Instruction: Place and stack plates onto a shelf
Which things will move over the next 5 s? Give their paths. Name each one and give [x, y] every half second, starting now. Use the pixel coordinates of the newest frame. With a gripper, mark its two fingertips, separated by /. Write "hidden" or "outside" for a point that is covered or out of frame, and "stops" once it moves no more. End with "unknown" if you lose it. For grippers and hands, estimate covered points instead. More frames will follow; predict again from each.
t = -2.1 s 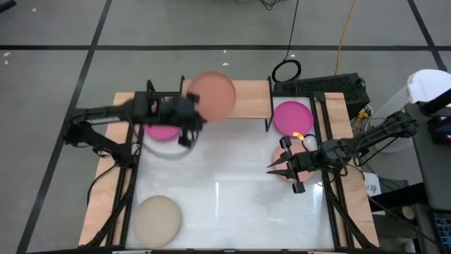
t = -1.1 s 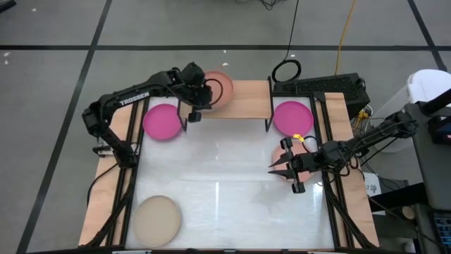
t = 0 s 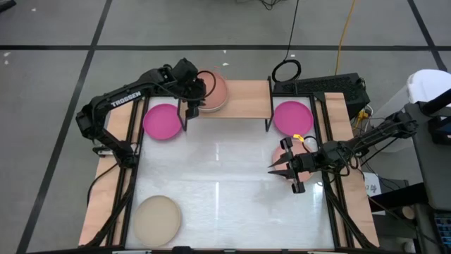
robot's left gripper: [204, 100]/[204, 104] [200, 96]/[201, 102] [182, 101]/[183, 108] [184, 115]/[185, 121] [198, 98]/[202, 102] [200, 100]/[200, 100] [199, 96]/[199, 96] [200, 95]/[200, 95] [196, 93]/[196, 93] [185, 120]/[185, 121] [186, 140]/[186, 141]
robot's right gripper: [268, 171]/[267, 167] [268, 171]/[267, 167] [268, 170]/[267, 167] [267, 171]/[267, 168] [267, 171]/[267, 167] [267, 172]/[266, 169] [268, 171]/[267, 168] [268, 171]/[268, 168] [267, 166]/[266, 163] [264, 159]/[264, 156] [269, 164]/[270, 161]

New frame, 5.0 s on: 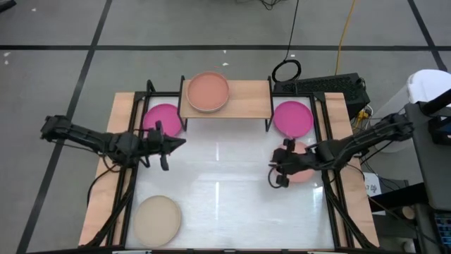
light pink plate: [294, 162] [294, 162] [295, 161] [292, 161] [280, 166] [266, 187] [251, 208] [242, 213] [242, 212] [244, 208] [245, 204]
robot's left gripper: [186, 140]/[186, 141] [186, 144]/[186, 144] [187, 149]/[187, 149] stops
robot's right gripper: [269, 164]/[270, 161] [272, 173]/[272, 170] [278, 174]/[280, 168] [282, 176]/[285, 169] [276, 185]/[276, 185] [257, 184]/[257, 184] [256, 180]/[256, 180] [261, 192]/[261, 186] [251, 197]/[252, 188] [251, 197]/[252, 190] [248, 185]/[248, 184]

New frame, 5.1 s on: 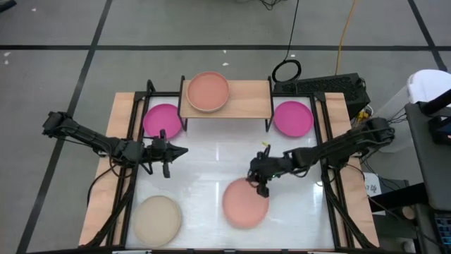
light pink plate: [245, 203] [243, 126] [250, 89] [250, 89] [248, 92] stops
robot's left gripper: [188, 150]/[188, 150] [188, 150]/[188, 150] [188, 150]/[188, 150] [188, 150]/[188, 150] [188, 150]/[188, 150] [188, 150]/[188, 150] [186, 147]/[186, 147] [173, 140]/[173, 141] [169, 135]/[172, 139] [169, 133]/[173, 139] [170, 139]/[171, 139]
robot's right gripper: [246, 179]/[246, 179] [264, 99]/[264, 99] [267, 75]/[267, 75] [266, 77]/[266, 77] [266, 78]/[268, 77] [262, 79]/[265, 76] [250, 114]/[251, 110] [251, 143]/[252, 139] [252, 153]/[252, 148] stops

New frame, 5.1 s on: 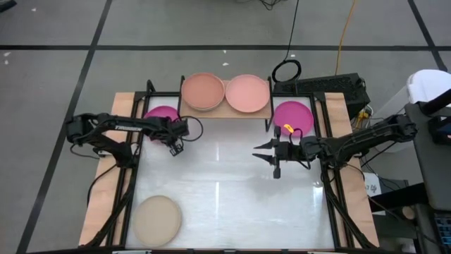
magenta plate: [162, 123] [177, 150] [215, 136] [238, 87] [244, 91] [248, 94] stops
robot's left gripper: [170, 140]/[171, 140] [180, 162]/[180, 163] [209, 157]/[209, 157] [231, 112]/[231, 112] [239, 111]/[239, 112] [239, 105]/[238, 110] [236, 95]/[237, 107] [203, 102]/[206, 116] [191, 134]/[192, 147] [193, 140]/[194, 152] [193, 155]/[191, 169]
robot's right gripper: [252, 154]/[253, 149] [252, 154]/[253, 149] [274, 170]/[272, 165] [285, 184]/[282, 178] [281, 182]/[279, 176] [280, 182]/[278, 176] [275, 179]/[274, 172] [270, 172]/[269, 166] [269, 167]/[268, 161] [264, 149]/[265, 144] [278, 148]/[279, 144]

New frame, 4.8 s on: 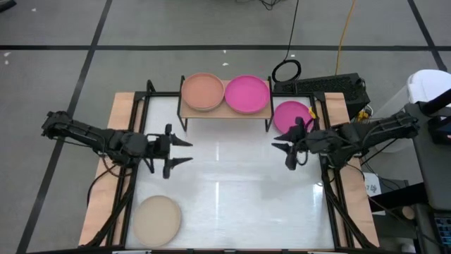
magenta plate: [293, 119] [293, 119] [293, 118] [294, 118] [294, 118] [295, 119] [286, 105] [285, 85] [277, 73] [259, 80] [250, 85]
robot's left gripper: [193, 145]/[193, 158] [197, 167]/[195, 180] [192, 153]/[192, 167] [185, 146]/[185, 159] stops
robot's right gripper: [273, 145]/[274, 140] [286, 146]/[288, 142] [286, 143]/[291, 136] [286, 133]/[291, 127] [289, 137]/[294, 133] [284, 131]/[284, 131] [279, 113]/[279, 113] [281, 97]/[281, 97] [274, 89]/[274, 89] [244, 103]/[244, 103] [244, 103]/[244, 102]

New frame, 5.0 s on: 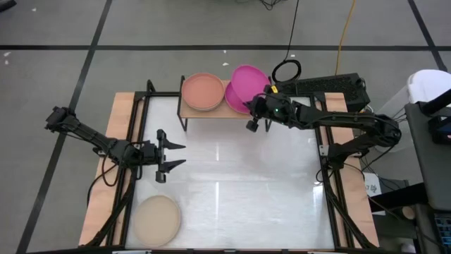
beige plate: [156, 221] [156, 221] [156, 221] [156, 221] [156, 221] [161, 220] [165, 218] [170, 217] [210, 149] [237, 106] [246, 92]
robot's left gripper: [186, 148]/[186, 161] [186, 148]/[186, 161] [186, 148]/[186, 161] [190, 161]/[189, 174] [173, 186]/[170, 197] [170, 191]/[167, 202] [169, 197]/[168, 198] [178, 191]/[178, 192] [208, 123]/[208, 123] [226, 85]/[226, 86] [232, 78]/[232, 78]
robot's right gripper: [244, 103]/[244, 102] [241, 107]/[241, 106] [240, 109]/[242, 104] [234, 143]/[234, 137] [237, 163]/[236, 157] [241, 175]/[239, 169] [242, 175]/[240, 169] [251, 173]/[249, 166] [271, 178]/[268, 171] [283, 172]/[281, 165] [282, 172]/[280, 165]

